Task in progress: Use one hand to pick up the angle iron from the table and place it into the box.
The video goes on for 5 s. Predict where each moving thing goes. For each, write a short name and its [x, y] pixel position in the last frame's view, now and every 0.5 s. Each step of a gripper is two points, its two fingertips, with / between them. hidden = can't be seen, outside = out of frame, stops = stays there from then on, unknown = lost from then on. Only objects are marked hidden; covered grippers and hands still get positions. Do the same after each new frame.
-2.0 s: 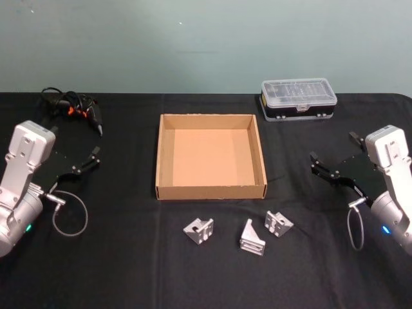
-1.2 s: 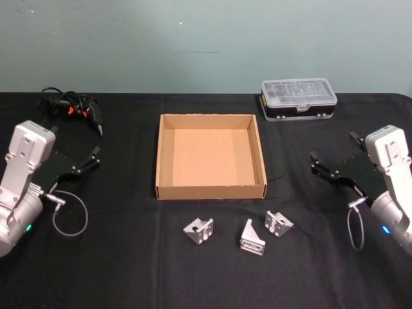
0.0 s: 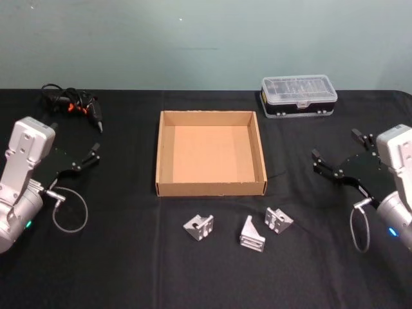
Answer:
silver angle bracket: [278, 222] [278, 222] [278, 222] [278, 222] [278, 222] [278, 222] [279, 220] [282, 208] [285, 196] [279, 167] [254, 132]
robot's right gripper: [317, 155]/[354, 135] [316, 191]/[351, 166] [285, 228]/[315, 196] [272, 234]/[300, 202] [268, 227]/[297, 199] [269, 226]/[296, 200] [275, 219]/[289, 205] [282, 214]/[285, 212] [284, 209]/[287, 206] [279, 162]/[283, 159] [245, 124]/[248, 121]

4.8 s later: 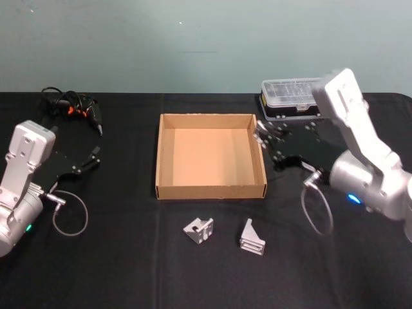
silver angle bracket: [266, 134] [235, 130] [232, 135] [229, 140] [226, 145] [226, 148] stops
robot's right gripper: [262, 130]/[265, 127] [231, 126]/[234, 124] [222, 132]/[225, 129] [219, 138]/[222, 136] [221, 141]/[224, 139] [216, 144]/[226, 136] [210, 149]/[232, 131] [216, 149]/[242, 124] [241, 189]/[267, 158] [267, 249]/[284, 209] [266, 272]/[280, 231]

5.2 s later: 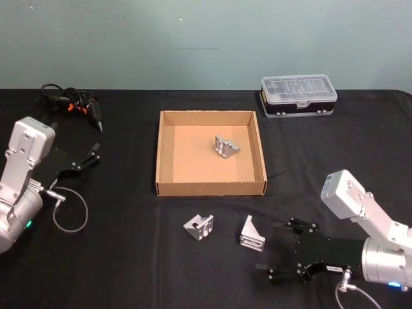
silver angle bracket: [252, 238] [252, 238] [252, 238] [252, 238] [252, 238] [249, 239] [244, 220] [233, 193] [215, 165] [208, 158] [207, 159]
robot's right gripper: [261, 270]/[276, 230] [251, 262]/[270, 226] [248, 261]/[267, 226] [248, 259]/[266, 227] [253, 251]/[262, 235] [258, 245]/[260, 241] [256, 241]/[258, 238] [242, 197]/[244, 194] [220, 170]/[223, 167] [213, 161]/[216, 159] [211, 160]/[213, 158]

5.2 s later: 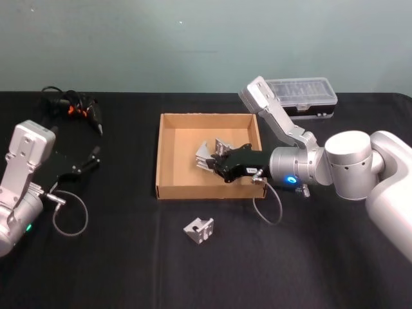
robot's right gripper: [210, 161]/[213, 158] [209, 162]/[213, 157] [202, 167]/[217, 152] [199, 171]/[221, 148] [205, 181]/[229, 155] [208, 221]/[232, 190] [196, 241]/[218, 207] [193, 242]/[217, 209] [189, 240]/[213, 209] [189, 241]/[212, 209] [193, 235]/[208, 215]

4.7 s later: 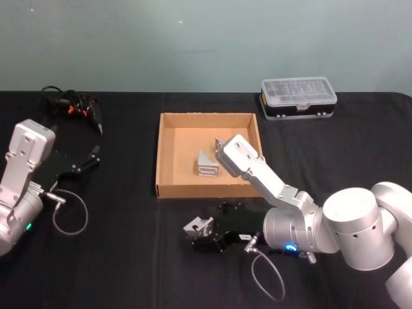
silver angle bracket: [200, 229] [198, 227] [201, 201] [205, 176] [212, 151] [218, 139] [217, 141] [215, 143] [213, 145] [213, 149] [217, 155]
robot's right gripper: [190, 239]/[211, 211] [195, 232]/[206, 217] [196, 225]/[207, 210] [199, 190]/[211, 175] [213, 144]/[225, 132] [216, 137]/[228, 126] [214, 138]/[226, 127] [211, 143]/[222, 132] [209, 147]/[221, 136] [207, 149]/[222, 135] [203, 153]/[228, 131]

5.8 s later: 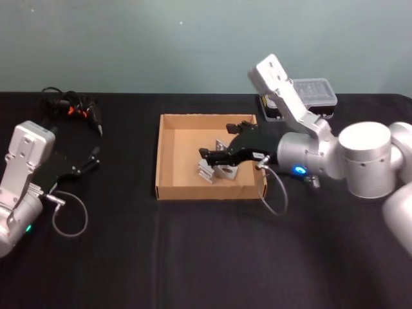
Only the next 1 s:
robot's right gripper: [205, 150]/[230, 126] [223, 155]/[251, 130] [243, 180]/[274, 157]

